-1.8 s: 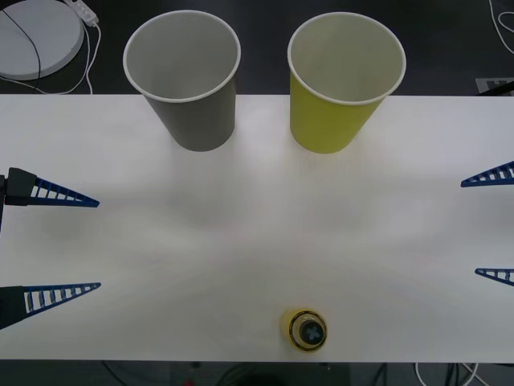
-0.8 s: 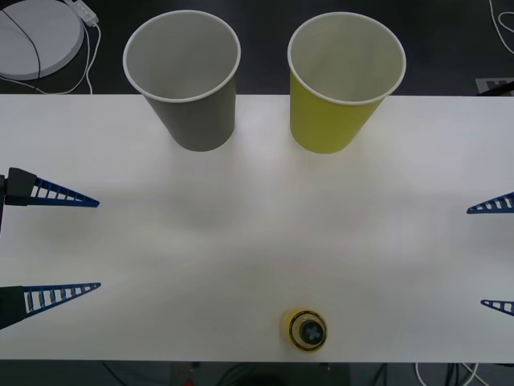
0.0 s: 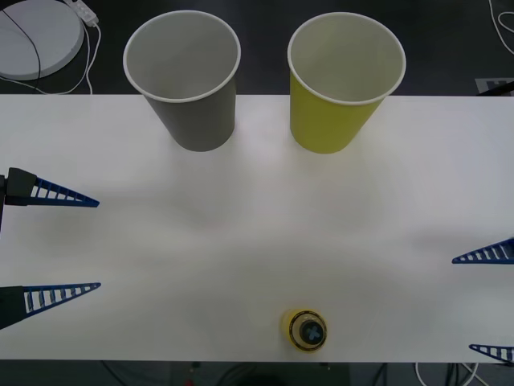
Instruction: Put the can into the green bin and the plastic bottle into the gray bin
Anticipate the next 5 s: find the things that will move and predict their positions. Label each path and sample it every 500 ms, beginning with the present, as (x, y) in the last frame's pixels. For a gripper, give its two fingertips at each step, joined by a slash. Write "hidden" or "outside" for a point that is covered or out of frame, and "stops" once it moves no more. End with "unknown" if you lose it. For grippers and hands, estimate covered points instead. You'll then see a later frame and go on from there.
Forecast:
robot's right gripper: (474, 344)/(457, 264) (447, 354)/(432, 279) (422, 359)/(411, 285) (391, 367)/(383, 295) (378, 368)/(369, 296) (357, 366)/(348, 294) (334, 364)/(325, 293) (317, 371)/(306, 300) (303, 373)/(292, 302) (295, 376)/(284, 306) (290, 368)/(282, 315)

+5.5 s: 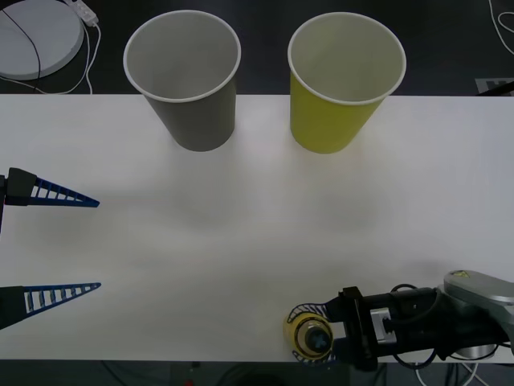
yellow plastic bottle with black cap: (308, 333) (322, 326) (334, 309) (349, 282) (358, 258) (357, 237) (350, 216) (352, 199) (352, 189) (347, 176) (347, 162)
robot's right gripper: (288, 348)/(286, 332) (302, 342)/(300, 325) (314, 319)/(313, 302) (331, 287)/(331, 272) (340, 253)/(344, 238) (332, 229)/(338, 216) (323, 205)/(330, 193) (323, 186)/(332, 174) (324, 175)/(333, 165) (318, 159)/(328, 150) (319, 143)/(329, 135)

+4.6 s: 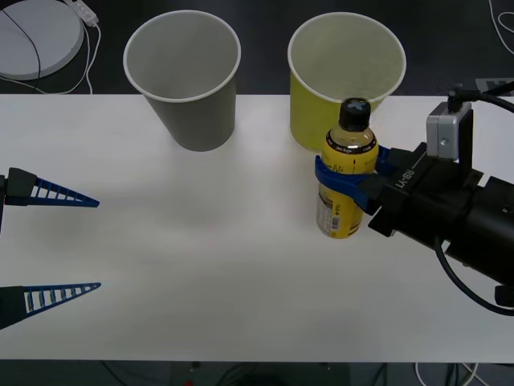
yellow plastic bottle with black cap: (346, 173) (346, 160) (345, 150) (344, 138) (346, 120) (348, 95) (353, 70) (350, 53) (330, 42) (298, 26) (279, 11)
robot's right gripper: (317, 155)/(327, 146) (321, 140)/(330, 133) (316, 130)/(324, 124) (313, 120)/(319, 115) (314, 101)/(320, 96) (314, 80)/(321, 77) (318, 58)/(324, 55) (315, 45)/(321, 41) (293, 35)/(301, 32) (259, 17)/(268, 13) (238, 3)/outside

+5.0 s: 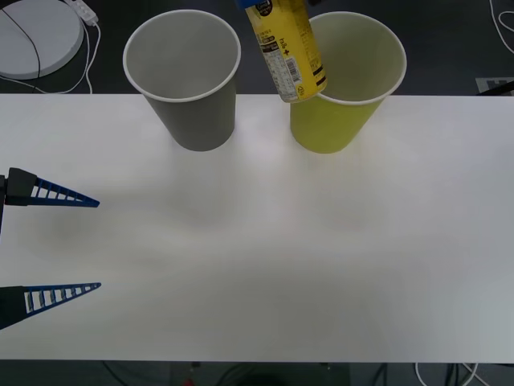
yellow plastic bottle with black cap: (279, 11) (251, 4) (222, 1) (206, 0) (196, 0) (187, 0) (181, 12) (179, 43) (178, 67) (178, 71) (179, 74)
robot's right gripper: (238, 3)/outside outside (187, 0)/outside outside outside outside outside outside (123, 5)/outside (123, 5)/outside (139, 7)/outside

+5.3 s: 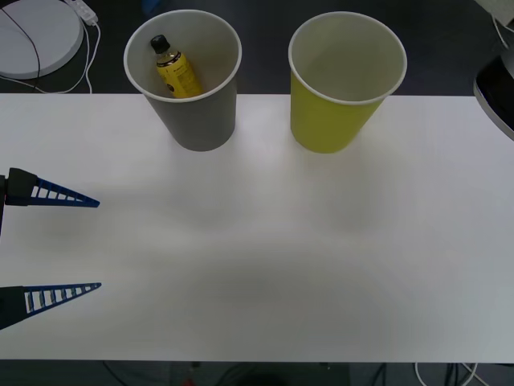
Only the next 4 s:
robot's right gripper: (151, 11)/outside (181, 24)/outside (215, 42)/(244, 2) (260, 75)/(277, 24) (322, 121)/(321, 59) (381, 173)/(368, 100) (427, 222)/(407, 143) (448, 270)/(428, 186) (455, 289)/(437, 204)

